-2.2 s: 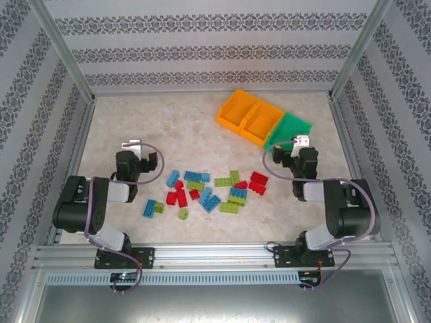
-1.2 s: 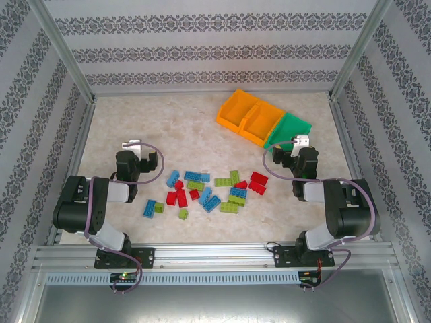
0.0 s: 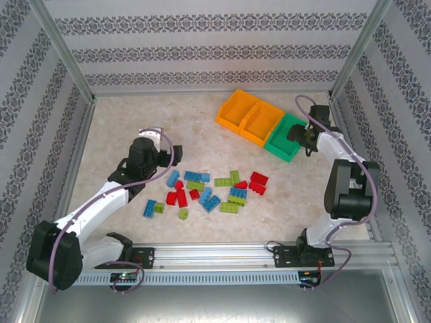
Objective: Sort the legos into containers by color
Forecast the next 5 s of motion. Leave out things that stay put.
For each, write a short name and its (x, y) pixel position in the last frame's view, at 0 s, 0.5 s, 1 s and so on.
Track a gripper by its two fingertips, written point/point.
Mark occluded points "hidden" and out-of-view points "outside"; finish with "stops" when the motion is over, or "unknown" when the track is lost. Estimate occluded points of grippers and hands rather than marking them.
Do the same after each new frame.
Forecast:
orange bin: (238, 110) (238, 110) (208, 128) (197, 135) (192, 138) stops
orange bin: (262, 123) (262, 123) (237, 133) (227, 136) (222, 137) stops
green bin: (288, 137) (288, 137) (266, 138) (257, 137) (253, 137) stops
robot's left gripper: (154, 143)/(178, 146) (147, 150)/(171, 152) (145, 151)/(169, 152) (144, 154)/(168, 155) (143, 156)/(168, 157) (149, 158)/(172, 160) stops
robot's right gripper: (292, 136)/(308, 142) (293, 140)/(300, 143) (279, 140)/(281, 140) (264, 135)/(267, 135) (258, 138)/(273, 138) (249, 177)/(266, 175) (249, 189)/(265, 187) (249, 191)/(261, 190) (251, 192)/(263, 190) (250, 191)/(264, 188) (249, 193)/(261, 190)

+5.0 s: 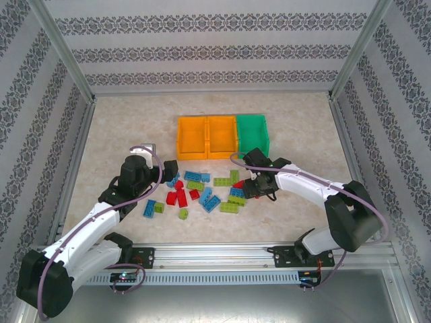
long red lego brick: (256, 190) hidden hidden (258, 155) (254, 150) (250, 145) (246, 141) stops
robot's left gripper: (151, 160)/(174, 161) (151, 160)/(174, 161) (151, 161)/(174, 163) (151, 161)/(174, 163) (151, 162)/(174, 163) (155, 163)/(177, 165) (163, 165)/(181, 166) (165, 178)/(179, 179) (170, 177)/(178, 178) (171, 176)/(176, 177) (179, 152)/(184, 152)
robot's right gripper: (249, 193)/(261, 190) (250, 195)/(260, 193) (253, 196)/(258, 195) (255, 170)/(260, 169) (252, 140)/(256, 140) (244, 137)/(259, 139) (247, 142)/(265, 143) (248, 145)/(266, 146) (249, 146)/(267, 147) (249, 147)/(267, 148) (245, 157)/(263, 157)

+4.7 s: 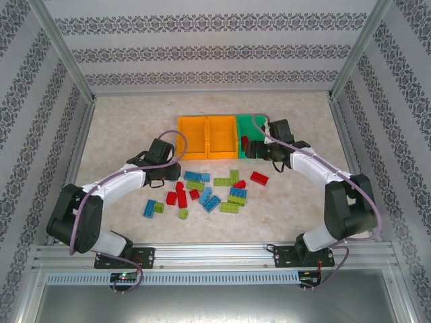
light blue lego brick: (173, 174) hidden hidden (193, 142) stops
long lime green lego brick: (234, 177) (234, 177) (234, 177) (234, 177) (234, 177) (234, 177) (235, 172) (236, 169) (238, 168) stops
small red sloped lego brick: (240, 184) (240, 184) (240, 184) (240, 184) hidden hidden hidden hidden hidden (215, 173) (215, 173)
robot's left gripper: (172, 171)/(177, 171) (186, 140)/(190, 141) (191, 133)/(196, 133) (187, 135)/(199, 136) (180, 143)/(199, 144) (177, 147)/(196, 148) (176, 146)/(195, 147) (175, 147)/(194, 148) stops
robot's right gripper: (249, 150)/(267, 151) (245, 163)/(263, 162) (247, 167)/(265, 167) (239, 180)/(256, 178) (232, 188)/(249, 185) (231, 188)/(247, 184) (234, 186)/(245, 184) (237, 181)/(246, 179) (245, 172)/(254, 171) (249, 176)/(267, 174) (247, 181)/(265, 179)

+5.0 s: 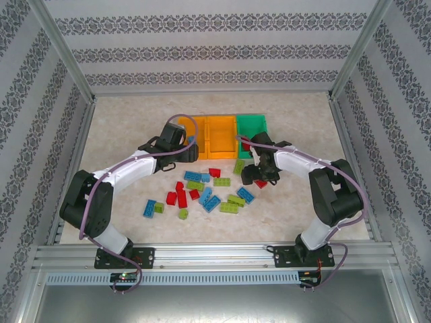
long red lego brick: (259, 181) (257, 181) (255, 164) (256, 137) stops
robot's left gripper: (174, 151)/(194, 152) (174, 150)/(194, 151) (167, 154)/(188, 155) (167, 173)/(187, 174) (170, 197)/(189, 200) (173, 209)/(189, 213) (179, 212)/(189, 214) (182, 209)/(188, 211) (196, 172)/(202, 173) (221, 133)/(226, 134) (219, 128)/(229, 130)
robot's right gripper: (247, 182)/(265, 179) (252, 184)/(260, 182) (252, 160)/(258, 160) (251, 135)/(261, 136) (245, 134)/(260, 136) (251, 134)/(267, 137) (253, 136)/(269, 139) (255, 137)/(272, 140) (255, 150)/(272, 152) (247, 170)/(264, 170) (235, 171)/(252, 173)

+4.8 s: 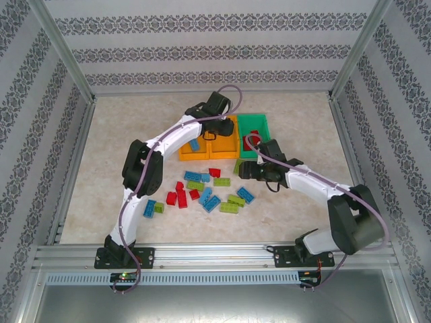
long lime green lego brick: (239, 167) hidden hidden hidden hidden hidden (228, 143) stops
robot's left gripper: (223, 128)/(229, 129) (210, 133)/(225, 136) (194, 132)/(215, 135) (175, 144)/(198, 146) (166, 157)/(189, 158) (167, 165)/(189, 166) (167, 168)/(189, 169) (162, 168)/(186, 169) (169, 170)/(192, 171) stops
robot's right gripper: (242, 171)/(259, 173) (232, 168)/(249, 170) (233, 169)/(245, 170) (241, 170)/(246, 170) (236, 164)/(241, 163) (226, 139)/(233, 139) (221, 135)/(235, 136) (227, 152)/(243, 149) (233, 167)/(250, 165) (235, 186)/(251, 183) (234, 193)/(250, 189)

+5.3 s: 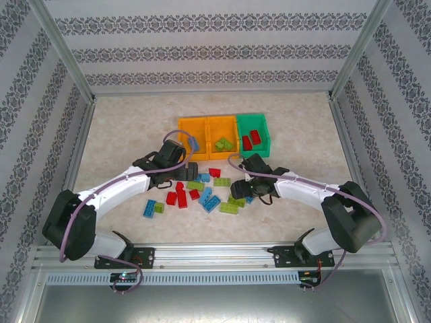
long blue lego brick: (246, 195) (249, 196) (251, 196) (255, 196) hidden (198, 137) (199, 141) stops
robot's left gripper: (169, 169)/(193, 170) (169, 169)/(192, 170) (169, 169)/(192, 170) (168, 170)/(191, 172) (156, 171)/(181, 170) (149, 179)/(174, 179) (153, 186)/(175, 186) (159, 198)/(177, 199) (161, 197)/(175, 198) (163, 198)/(175, 199) (166, 198)/(173, 198)
robot's right gripper: (236, 192)/(251, 190) (244, 191)/(259, 190) (244, 194)/(260, 193) (251, 195)/(259, 194) (221, 155)/(228, 155) (193, 133)/(200, 133) (191, 131)/(203, 132) (195, 134)/(208, 135) (204, 131)/(217, 133) (212, 132)/(226, 133) (242, 131)/(256, 135)

